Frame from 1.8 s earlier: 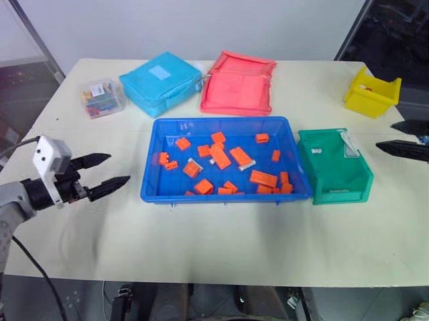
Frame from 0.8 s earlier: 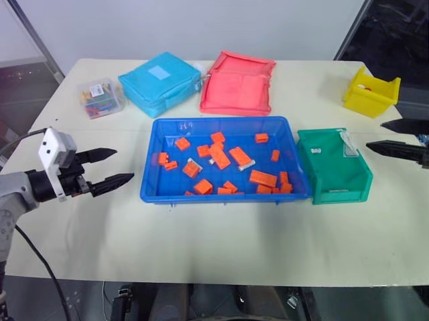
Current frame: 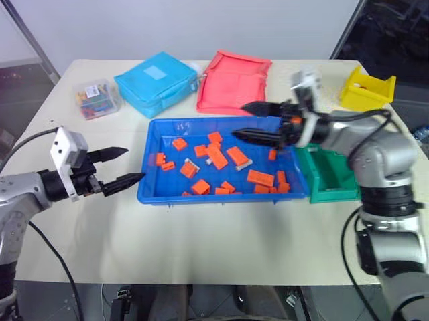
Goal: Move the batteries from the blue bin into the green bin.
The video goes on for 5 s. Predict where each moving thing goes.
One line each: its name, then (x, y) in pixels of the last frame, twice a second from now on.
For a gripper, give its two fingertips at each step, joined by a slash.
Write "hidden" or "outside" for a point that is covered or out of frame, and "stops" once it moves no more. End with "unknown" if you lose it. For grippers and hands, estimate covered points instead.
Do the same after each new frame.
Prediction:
white battery: (192, 165) (191, 165) (190, 165) hidden hidden (188, 167) (188, 166) (187, 164) (185, 162) (231, 116) (311, 132)
small orange brick: (188, 170) (188, 169) (186, 169) (187, 167) (192, 155) (197, 144) (199, 138) hidden hidden (205, 138) (202, 138)
left gripper: (129, 150)/(146, 173) (127, 165)/(144, 190) (127, 160)/(146, 184) (125, 157)/(146, 181) (125, 157)/(146, 180) (125, 156)/(146, 180) (126, 156)/(147, 179) (129, 155)/(150, 179) (132, 155)/(153, 179) (148, 132)/(167, 158) (174, 123)/(186, 150)
right gripper: (241, 108)/(231, 133) (194, 144)/(183, 169) (190, 153)/(182, 178) (186, 159)/(182, 174) (187, 145)/(179, 164) (187, 131)/(177, 153) (190, 141)/(179, 162) (188, 148)/(180, 163) (185, 155)/(181, 164) (231, 112)/(227, 119) (313, 129)/(307, 136)

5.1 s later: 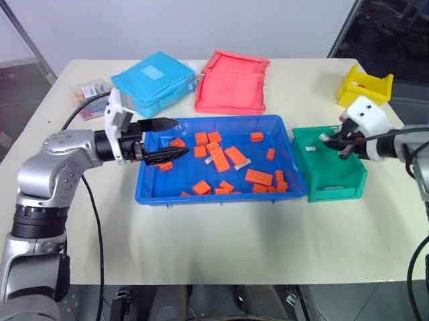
white battery: (327, 140) (316, 167) hidden hidden hidden hidden hidden (318, 167) (317, 167) hidden (322, 169)
white battery: (212, 158) (211, 158) (214, 158) (209, 160) (200, 167) (198, 168) (197, 169) (197, 168) (194, 167) (205, 138) (300, 125)
white battery: (243, 165) (242, 165) hidden hidden (247, 170) (247, 169) (247, 169) (247, 169) (246, 169) (249, 169) (250, 169)
long orange brick: (235, 156) (235, 156) (237, 156) (237, 156) hidden (243, 155) hidden hidden hidden (245, 155) (246, 155)
small orange brick: (201, 188) (200, 188) (203, 188) (203, 188) (203, 188) (202, 188) (202, 188) (206, 188) (214, 188) (219, 187) (219, 187)
left gripper: (179, 123)/(190, 150) (174, 126)/(184, 154) (152, 132)/(168, 159) (141, 135)/(160, 162) (140, 133)/(160, 159) (140, 132)/(161, 158) (137, 144)/(157, 169) (136, 150)/(154, 176) (138, 145)/(158, 173) (139, 123)/(161, 148) (189, 124)/(198, 154)
right gripper: (330, 137)/(324, 143) (334, 128)/(320, 148) (254, 141)/(236, 158) (223, 149)/(208, 163) (221, 153)/(214, 159) (224, 143)/(221, 147) (214, 141)/(206, 156) (201, 148)/(190, 168) (195, 160)/(190, 169) (206, 134)/(202, 141) (300, 121)/(294, 128)

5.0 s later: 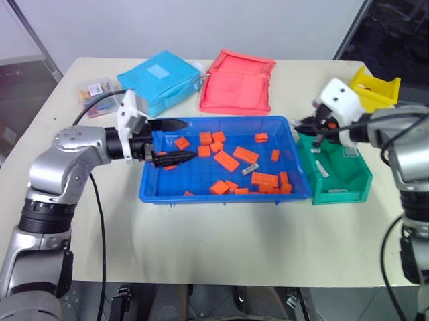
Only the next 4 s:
white battery: (300, 125) (322, 164) (326, 178) hidden hidden hidden hidden hidden (321, 183)
white battery: (250, 169) (251, 169) (250, 169) (248, 169) (247, 167) (246, 167) (273, 168) (306, 169) (335, 174)
left gripper: (189, 124)/(198, 154) (194, 132)/(201, 162) (185, 140)/(193, 170) (185, 144)/(194, 174) (184, 144)/(194, 174) (183, 143)/(194, 172) (191, 138)/(201, 168) (201, 132)/(208, 162) (206, 124)/(212, 156)
right gripper: (300, 121)/(294, 128) (331, 129)/(311, 150) (290, 135)/(269, 154) (259, 156)/(239, 169) (252, 160)/(233, 174) (251, 161)/(236, 172) (279, 154)/(262, 167) (315, 145)/(293, 160) (344, 135)/(319, 152)

